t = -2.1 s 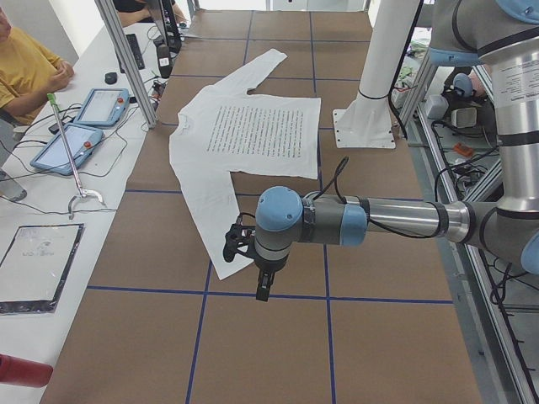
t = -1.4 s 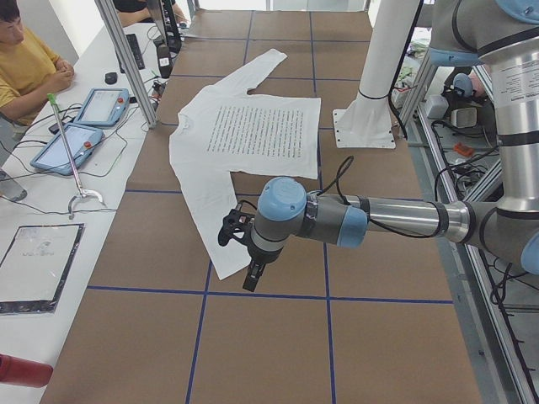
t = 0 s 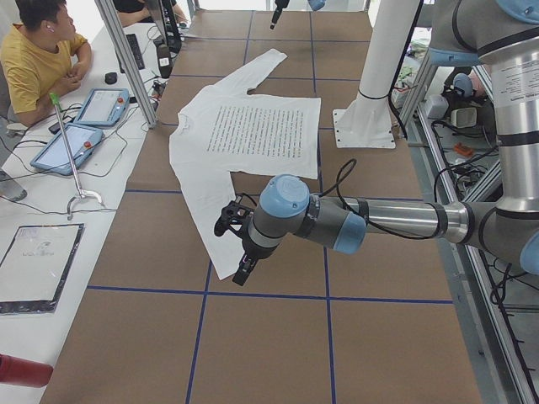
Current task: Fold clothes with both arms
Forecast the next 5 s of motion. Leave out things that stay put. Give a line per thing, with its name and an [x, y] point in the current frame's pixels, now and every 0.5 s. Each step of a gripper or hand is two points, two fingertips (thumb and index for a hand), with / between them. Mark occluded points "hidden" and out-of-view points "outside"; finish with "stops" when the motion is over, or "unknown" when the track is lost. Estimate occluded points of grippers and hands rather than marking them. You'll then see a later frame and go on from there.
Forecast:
robot's right gripper: [272, 30]/[275, 25] [276, 51]/[280, 46] [278, 55]/[282, 50] [280, 56]/[283, 51] [281, 57]/[284, 53] [282, 58]/[283, 56] [278, 52]/[278, 52] [251, 43]/[251, 43] [223, 48]/[223, 48] [209, 72]/[209, 72] [215, 108]/[215, 107]

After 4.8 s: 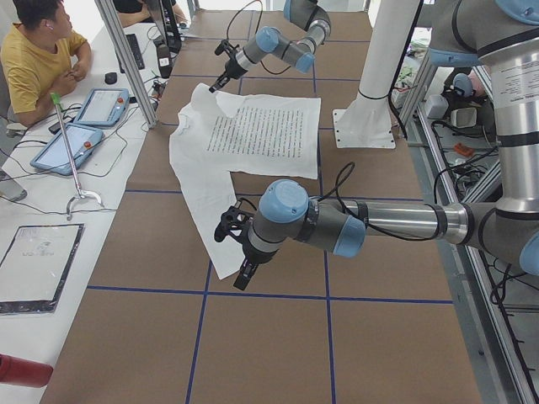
hand on the left: [70, 74]/[77, 79] [70, 73]/[77, 78] [62, 36]/[60, 36] [59, 17]/[56, 11] [66, 23]/[67, 15] [80, 42]/[83, 34] [94, 61]/[100, 54] [108, 80]/[116, 74] stops
robot's left gripper: [240, 283]/[254, 256] [240, 285]/[255, 257] [241, 286]/[255, 258] [238, 285]/[252, 257] [206, 251]/[228, 229] [215, 237]/[236, 216] [229, 250]/[242, 229] [240, 262]/[250, 241] [243, 266]/[252, 247] stops
robot's right gripper: [211, 92]/[211, 92] [224, 123]/[224, 123] [235, 136]/[235, 134] [228, 133]/[234, 123] [211, 96]/[218, 85] [223, 44]/[225, 35] [246, 20]/[245, 12] [250, 18]/[250, 9] stops

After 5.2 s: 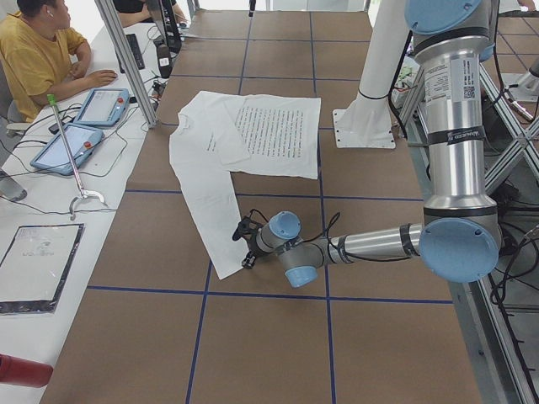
white long-sleeved printed shirt: [233, 154] [235, 151] [236, 149] [237, 146] [240, 141] [243, 135] stops
hand on the left: [109, 80]/[117, 76] [109, 80]/[117, 76] [109, 80]/[117, 76] [109, 80]/[117, 76] [109, 80]/[117, 76] [109, 80]/[117, 76] [109, 80]/[117, 76] [109, 80]/[118, 76] [106, 74]/[114, 70] [98, 58]/[105, 56] [89, 44]/[95, 42]
hand on the right: [72, 71]/[72, 79] [72, 71]/[72, 79] [72, 71]/[72, 79] [72, 71]/[72, 79] [72, 71]/[72, 79] [72, 71]/[72, 79] [72, 71]/[72, 79] [72, 71]/[72, 79] [74, 67]/[76, 74] [82, 56]/[85, 63] [87, 49]/[91, 55]
robot's left gripper: [244, 263]/[251, 250] [248, 258]/[250, 255] [246, 244]/[246, 244] [239, 197]/[239, 197] [222, 130]/[223, 130] [232, 82]/[232, 81] [248, 86]/[248, 86] [254, 95]/[258, 85] [238, 107]/[248, 93] [209, 126]/[225, 114] [199, 142]/[218, 131]
robot's right gripper: [251, 18]/[251, 9] [251, 18]/[251, 9] [251, 18]/[251, 9] [251, 18]/[251, 10] [251, 18]/[251, 9] [251, 18]/[251, 10] [250, 18]/[250, 10] [249, 19]/[249, 11] [241, 41]/[243, 32] [235, 74]/[238, 63] [234, 104]/[240, 91]

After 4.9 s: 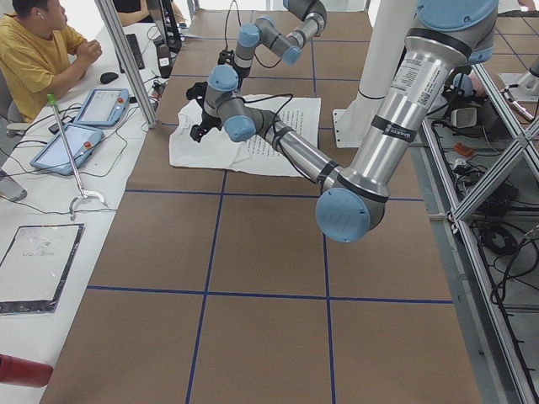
hand on the left: [91, 45]/[98, 44] [75, 37]/[81, 32] [65, 32]/[69, 24] stops
hand on the right: [88, 47]/[93, 53] [81, 61]/[83, 69] [76, 71]/[76, 81] stops
robot's right gripper: [234, 100]/[240, 87] [239, 119]/[245, 106] [244, 125]/[247, 116] [247, 127]/[249, 119] [247, 129]/[249, 120] [246, 130]/[248, 122] [247, 127]/[247, 125] [245, 120]/[245, 120] [242, 105]/[242, 105] [245, 98]/[245, 98] [246, 96]/[246, 96]

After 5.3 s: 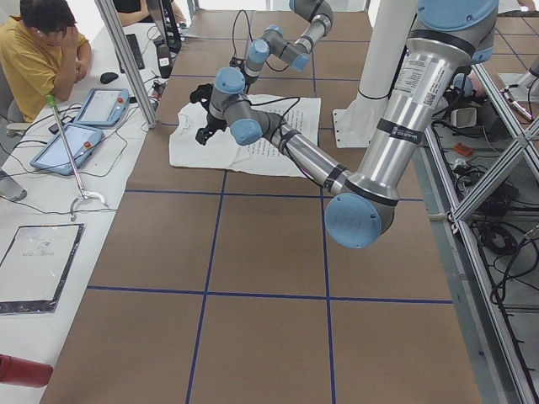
hand on the left: [64, 34]/[68, 26] [64, 34]/[68, 27] [64, 35]/[68, 27] [64, 37]/[68, 29] [62, 38]/[67, 30] [60, 34]/[67, 25] [57, 31]/[67, 20] [56, 29]/[67, 17] [58, 29]/[67, 20] [61, 30]/[67, 22] [68, 40]/[75, 35]
robot's left gripper: [204, 143]/[222, 131] [234, 151]/[248, 135] [269, 165]/[277, 148] [299, 176]/[301, 159] [306, 181]/[307, 168] [307, 180]/[308, 170] [310, 179]/[311, 170] [312, 178]/[313, 171] [312, 171]/[313, 170] [313, 159]/[313, 159] [313, 154]/[313, 154]
robot's right gripper: [244, 95]/[245, 90] [261, 85]/[264, 74] [283, 88]/[287, 79] [291, 88]/[295, 79] [291, 88]/[295, 79] [291, 89]/[295, 80] [292, 89]/[295, 80] [291, 89]/[295, 80] [292, 89]/[295, 80] [301, 94]/[304, 86] [309, 99]/[312, 91]

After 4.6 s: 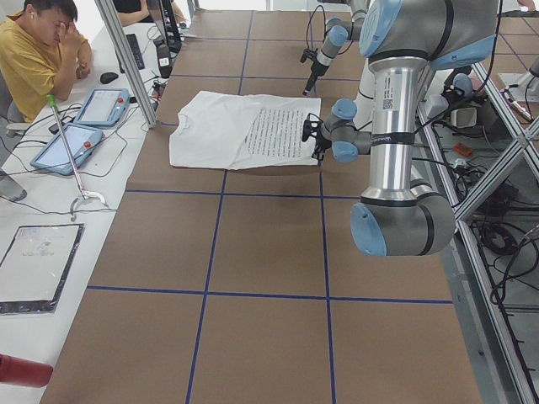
white long-sleeved printed shirt: [243, 132] [243, 132] [243, 132] [244, 131] [244, 130] [245, 128] [255, 126] [264, 125] [257, 126] [251, 128] [248, 129]
hand on the left: [61, 30]/[67, 23] [71, 45]/[78, 40] [80, 59]/[88, 57] [88, 71]/[96, 72] [87, 71]/[96, 72] [87, 71]/[95, 72] [87, 71]/[95, 72] [87, 71]/[95, 72] [87, 71]/[95, 73] [88, 73]/[97, 76] [89, 75]/[98, 78]
hand on the right: [78, 70]/[80, 78] [80, 69]/[83, 77] [82, 69]/[87, 76] [83, 68]/[89, 75] [83, 68]/[89, 75] [83, 67]/[89, 74] [83, 67]/[90, 74] [84, 67]/[90, 74] [85, 68]/[92, 74] [88, 69]/[97, 75] [90, 70]/[100, 75]
robot's left gripper: [313, 157]/[313, 157] [313, 154]/[313, 154] [313, 154]/[313, 154] [313, 154]/[313, 153] [313, 153]/[313, 153] [314, 146]/[314, 145] [329, 119]/[329, 119] [329, 105]/[329, 105] [289, 103]/[289, 102] [249, 110]/[249, 109] [223, 128]/[223, 128]
robot's right gripper: [304, 96]/[308, 87] [310, 100]/[312, 93] [313, 103]/[314, 96] [314, 103]/[316, 98] [315, 103]/[316, 100] [314, 96]/[314, 96] [322, 67]/[322, 66] [319, 53]/[319, 52] [297, 46]/[297, 45] [265, 48]/[265, 48] [240, 65]/[240, 65]

